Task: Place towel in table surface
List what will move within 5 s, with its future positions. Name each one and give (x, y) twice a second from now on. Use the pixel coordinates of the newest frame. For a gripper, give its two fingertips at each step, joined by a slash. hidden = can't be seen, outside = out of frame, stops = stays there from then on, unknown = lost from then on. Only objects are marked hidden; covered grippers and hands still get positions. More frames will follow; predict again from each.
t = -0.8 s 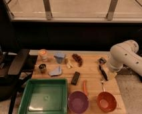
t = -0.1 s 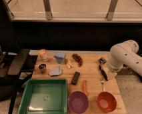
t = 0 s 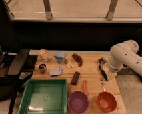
robot's right gripper: (108, 80)/(105, 67) (108, 80)/(105, 67) (107, 79)/(102, 66) (92, 78)/(85, 66) (89, 78)/(83, 66) (82, 74)/(76, 62) (70, 72)/(64, 62) (67, 73)/(61, 63) (64, 73)/(57, 64) (62, 74)/(55, 66) (60, 76)/(54, 69)

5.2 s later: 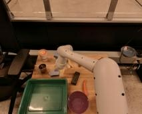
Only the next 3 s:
light blue folded towel: (56, 72) (55, 73) (56, 69) (60, 63) (60, 66) (59, 69) (59, 72)
robot's right gripper: (60, 77)/(53, 70) (57, 76)/(55, 74) (58, 71)/(57, 71) (61, 65)/(61, 64) (63, 67)/(60, 64) (64, 75)/(58, 68) (63, 79)/(57, 71)

